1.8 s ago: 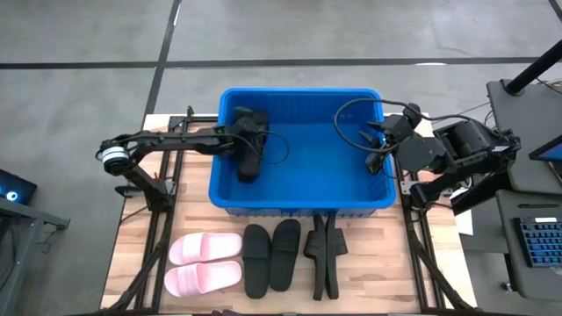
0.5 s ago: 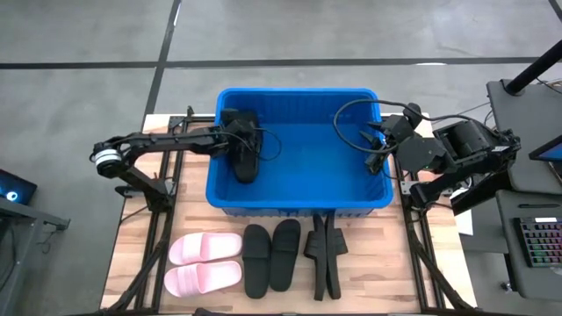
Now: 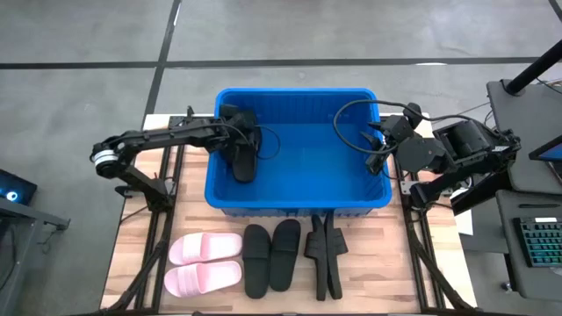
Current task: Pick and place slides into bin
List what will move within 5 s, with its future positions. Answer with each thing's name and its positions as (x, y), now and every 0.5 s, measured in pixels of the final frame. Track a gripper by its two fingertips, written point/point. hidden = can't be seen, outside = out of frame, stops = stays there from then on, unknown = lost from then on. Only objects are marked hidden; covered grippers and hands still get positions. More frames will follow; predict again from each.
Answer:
robot's left gripper: (235, 118)/(236, 139) (252, 108)/(260, 131) (276, 127)/(285, 147) (279, 147)/(279, 158) (268, 178)/(260, 189) (269, 176)/(261, 187) (273, 170)/(267, 182) (275, 165)/(270, 177) stops
robot's right gripper: (361, 132)/(367, 125) (362, 132)/(367, 125) (359, 143)/(362, 137) (348, 179)/(349, 172) (332, 224)/(333, 214) (355, 248)/(359, 232) (357, 261)/(362, 247) (348, 265)/(354, 252) (347, 257)/(353, 245) (340, 257)/(346, 246) (340, 253)/(344, 247)

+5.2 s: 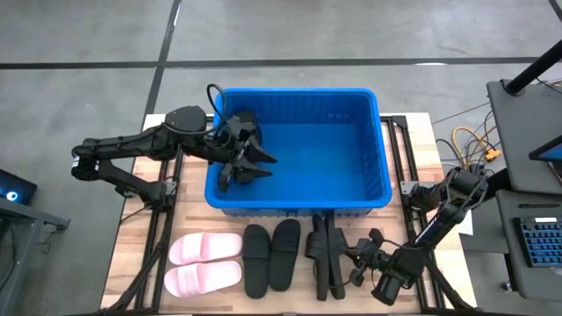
black slide sandal: (336, 255) (337, 258) (341, 264) (349, 266) (352, 266) (350, 252) (328, 205) (314, 157) (294, 134) (283, 140) (282, 144)
robot's left gripper: (276, 160)/(271, 171) (277, 162)/(273, 173) (278, 163)/(274, 174) (279, 164)/(275, 175) (279, 164)/(276, 175) (280, 157)/(275, 169) (265, 142)/(260, 156) (232, 120)/(233, 133) (219, 104)/(225, 118) (203, 95)/(211, 109) (199, 93)/(207, 107)
robot's right gripper: (343, 253)/(344, 252) (343, 255)/(343, 255) (350, 256)/(350, 256) (358, 257)/(358, 257) (357, 255)/(357, 254) (356, 240)/(356, 240) (339, 189)/(340, 189) (331, 145)/(331, 145) (307, 124)/(308, 124) (293, 134)/(293, 134) (292, 138)/(292, 138)

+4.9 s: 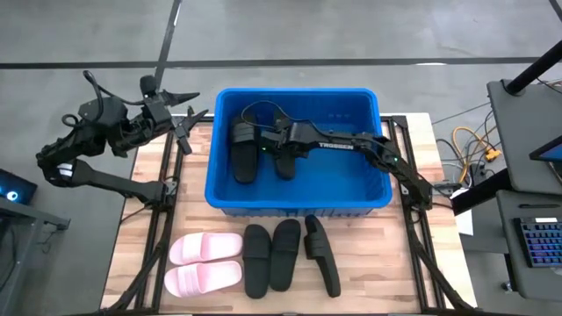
black slide sandal: (284, 144) (278, 145) (275, 146) (273, 147) (273, 147) (273, 146) (272, 146) (272, 145) (273, 145) (274, 143) (273, 148)
robot's left gripper: (199, 93)/(207, 108) (197, 95)/(205, 109) (196, 96)/(204, 110) (186, 93)/(194, 107) (181, 91)/(189, 105) (171, 88)/(180, 102) (168, 88)/(177, 101) (168, 87)/(177, 100) (169, 87)/(178, 100) (176, 89)/(185, 102) (180, 89)/(188, 102)
robot's right gripper: (293, 138)/(293, 137) (287, 137)/(288, 136) (280, 148)/(287, 144) (268, 147)/(277, 140) (270, 150)/(273, 139) (274, 147)/(276, 136) (276, 139)/(276, 137) (269, 138)/(269, 138) (269, 136)/(269, 136) (269, 130)/(269, 129) (272, 140)/(273, 137)

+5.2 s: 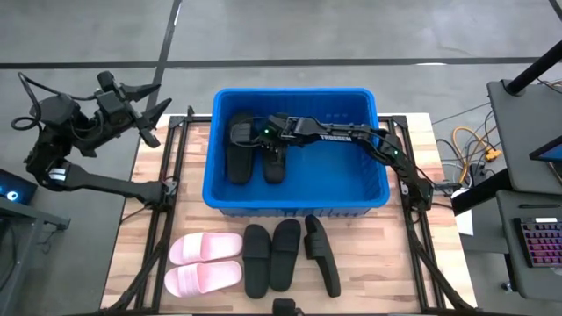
black slide sandal: (322, 254) (322, 254) (322, 254) (322, 254) (322, 254) (322, 254) (317, 246) (310, 232) (303, 219) (274, 177) (266, 143)
robot's left gripper: (180, 89)/(189, 102) (184, 90)/(193, 103) (188, 92)/(196, 103) (197, 95)/(205, 107) (212, 100)/(220, 111) (219, 106)/(227, 117) (217, 105)/(225, 117) (218, 107)/(226, 118) (219, 108)/(226, 119) (210, 109)/(216, 121) (190, 106)/(195, 118)
robot's right gripper: (271, 142)/(273, 135) (266, 138)/(268, 125) (270, 153)/(272, 139) (313, 219)/(310, 205) (321, 261)/(316, 247) (314, 258)/(310, 247) (310, 250)/(307, 243) (314, 244)/(314, 243) (307, 209)/(307, 209) (273, 158)/(273, 158) (273, 120)/(274, 120)

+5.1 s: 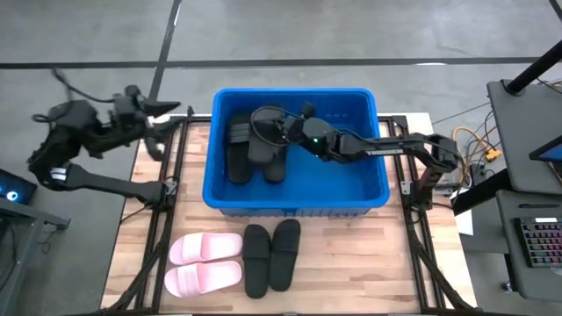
robot's left gripper: (183, 104)/(188, 116) (159, 100)/(164, 112) (156, 99)/(160, 111) (157, 99)/(162, 111) (158, 100)/(163, 112) (158, 100)/(163, 112) (158, 100)/(163, 112) (159, 100)/(163, 112) (163, 103)/(168, 115) (175, 109)/(180, 120) (181, 110)/(185, 122)
robot's right gripper: (273, 118)/(274, 118) (269, 121)/(269, 121) (271, 122)/(271, 122) (274, 130)/(274, 130) (274, 129)/(275, 128) (273, 135)/(279, 126) (271, 135)/(280, 127) (262, 125)/(271, 118) (252, 143)/(256, 130) (282, 203)/(285, 186) (287, 254)/(288, 237)

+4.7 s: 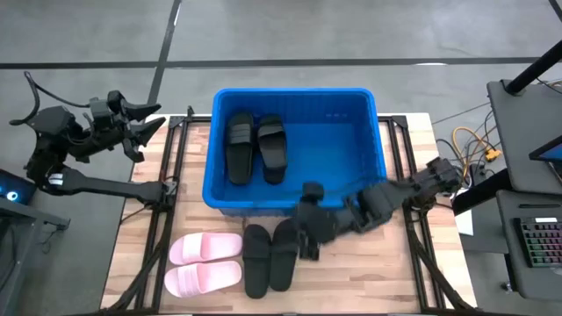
robot's left gripper: (178, 109)/(182, 121) (183, 111)/(188, 122) (186, 112)/(191, 124) (190, 121)/(194, 132) (196, 139)/(196, 149) (216, 158)/(215, 169) (225, 166)/(228, 174) (226, 212)/(234, 218) (206, 264)/(218, 269) (194, 283)/(207, 283) (181, 282)/(192, 281)
robot's right gripper: (285, 229)/(287, 212) (290, 262)/(290, 247) (275, 272)/(274, 257) (276, 254)/(277, 240) (298, 217)/(300, 209) (350, 175)/(350, 172) (371, 140)/(372, 138) (386, 128)/(387, 126) (395, 119)/(397, 117) stops

